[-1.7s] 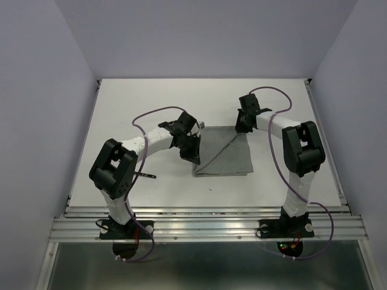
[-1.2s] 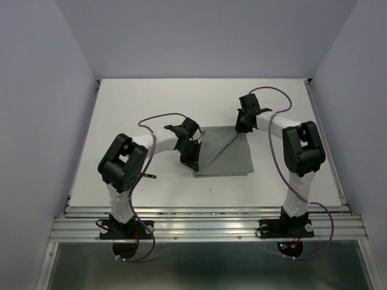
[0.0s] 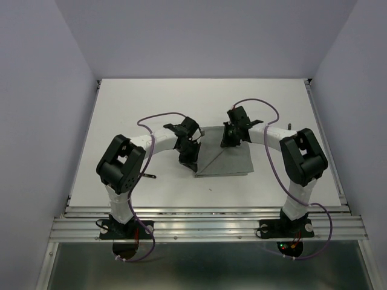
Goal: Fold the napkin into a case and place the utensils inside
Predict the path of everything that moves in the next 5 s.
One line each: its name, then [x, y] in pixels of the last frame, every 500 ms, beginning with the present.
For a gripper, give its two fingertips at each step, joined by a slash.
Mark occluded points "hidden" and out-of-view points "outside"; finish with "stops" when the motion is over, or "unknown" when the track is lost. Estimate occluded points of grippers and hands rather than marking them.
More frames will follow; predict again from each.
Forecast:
robot's left gripper: [197, 170]/[197, 170] [210, 150]/[210, 150] [209, 156]/[209, 156] [212, 145]/[212, 145] [208, 144]/[208, 144] [198, 138]/[198, 138] [194, 153]/[194, 153] [201, 167]/[201, 167] [199, 174]/[199, 174] [192, 140]/[192, 140] [151, 128]/[151, 128]
robot's right gripper: [221, 145]/[221, 145] [227, 132]/[228, 132] [231, 136]/[231, 136] [241, 124]/[242, 124] [241, 127]/[241, 127] [243, 115]/[244, 115] [238, 125]/[239, 125] [238, 130]/[238, 130] [238, 131]/[239, 131] [217, 138]/[219, 138] [188, 163]/[197, 160]

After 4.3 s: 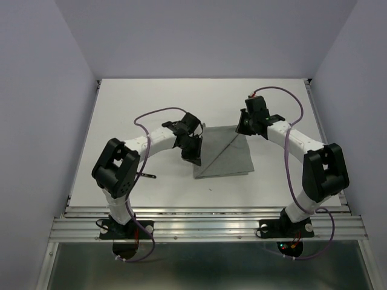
gray cloth napkin: [221, 152] [221, 152] [221, 152] [221, 152] [221, 152] [223, 153] [228, 156] [230, 156] [233, 154] stops
robot's left gripper: [200, 164]/[200, 164] [153, 128]/[153, 128] [154, 133]/[154, 133] [156, 133]/[156, 133] [158, 136]/[158, 136] [171, 145]/[183, 141] [184, 154]/[195, 150] [196, 153]/[207, 148] [199, 150]/[204, 148] [203, 148]/[203, 148] [204, 149]/[204, 149]
robot's right gripper: [235, 131]/[236, 131] [193, 154]/[200, 153] [192, 167]/[200, 164] [193, 165]/[202, 162] [194, 166]/[198, 165] [202, 170]/[202, 170] [208, 177]/[216, 172] [207, 171]/[217, 167] [210, 169]/[220, 165] [212, 169]/[222, 165] [209, 172]/[219, 168]

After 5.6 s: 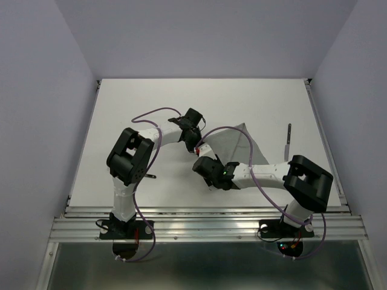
gray cloth napkin: [233, 156] [233, 156] [231, 157] [229, 157] [229, 157] [212, 153] [194, 149] [168, 144] [136, 131] [178, 145] [185, 147]
robot's left gripper: [204, 153]/[204, 153] [204, 151]/[204, 151] [197, 153]/[210, 147] [198, 155]/[207, 151] [201, 152]/[201, 152] [190, 141]/[190, 141] [176, 126]/[176, 126] [153, 116]/[153, 116] [136, 100]/[136, 100] [188, 124]/[188, 124] [205, 133]/[205, 133]
robot's right gripper: [210, 175]/[217, 170] [214, 172]/[214, 172] [211, 170]/[211, 170] [211, 169]/[211, 169] [212, 169]/[212, 169] [194, 162]/[194, 162] [177, 152]/[177, 152] [151, 143]/[151, 143] [144, 130]/[144, 130] [190, 147]/[190, 147] [207, 155]/[207, 155]

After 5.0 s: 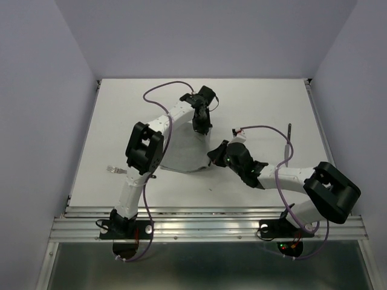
gray cloth napkin: [185, 147] [190, 149] [199, 143] [200, 140] [201, 138] [201, 138] [201, 138] [201, 138] [201, 139] [200, 143] [203, 144]
robot's left gripper: [205, 133]/[205, 133] [214, 135]/[214, 135] [217, 124]/[217, 124] [217, 125]/[225, 127] [222, 123]/[231, 125] [217, 105]/[224, 105] [217, 113]/[220, 113] [215, 116]/[215, 116] [218, 117]/[218, 117] [214, 129]/[214, 129] [224, 131]/[228, 132]
robot's right gripper: [207, 155]/[207, 155] [212, 161]/[214, 161] [227, 164]/[235, 167] [238, 173]/[246, 177] [240, 176]/[248, 180] [245, 158]/[252, 161] [234, 128]/[236, 129] [228, 121]/[228, 121] [227, 122]/[227, 122] [232, 136]/[232, 136] [235, 137]/[237, 138]

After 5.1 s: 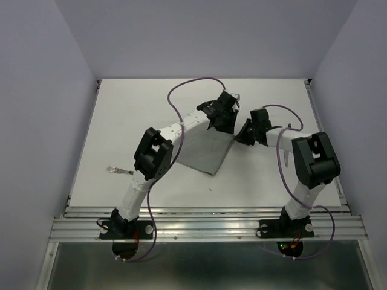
robot's left gripper: [228, 131]/[233, 132] [226, 135]/[233, 136] [228, 131]/[234, 132] [230, 132]/[231, 132] [231, 132]/[231, 132] [231, 132]/[231, 132] [234, 134]/[234, 134] [230, 135]/[238, 136] [228, 127]/[231, 127] [212, 162]/[212, 162] [215, 172]/[215, 172]
robot's right gripper: [235, 138]/[237, 139] [243, 140]/[245, 142] [238, 138]/[240, 140] [234, 135]/[237, 137] [236, 137]/[236, 137] [237, 136]/[237, 136] [237, 136]/[237, 136] [239, 135]/[241, 136] [243, 134]/[244, 135] [232, 134]/[232, 134] [232, 135]/[233, 135]

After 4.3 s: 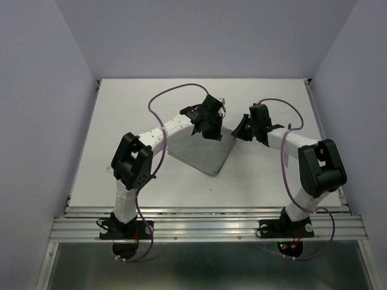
robot's left gripper: [220, 140]/[220, 140] [211, 171]/[211, 171] [215, 171]/[215, 171] [198, 143]/[198, 143] [196, 145]/[196, 145] [196, 147]/[196, 147] [196, 147]/[196, 147] [195, 148]/[195, 148] [192, 148]/[192, 148] [188, 152]/[188, 152] [185, 151]/[185, 151]
robot's right gripper: [233, 134]/[233, 134] [233, 136]/[234, 136] [232, 135]/[236, 137] [220, 162]/[230, 167] [216, 174]/[221, 176] [218, 174]/[220, 175] [220, 178]/[222, 179] [227, 174]/[227, 174] [221, 172]/[221, 172] [226, 176]/[226, 176] [222, 179]/[222, 179]

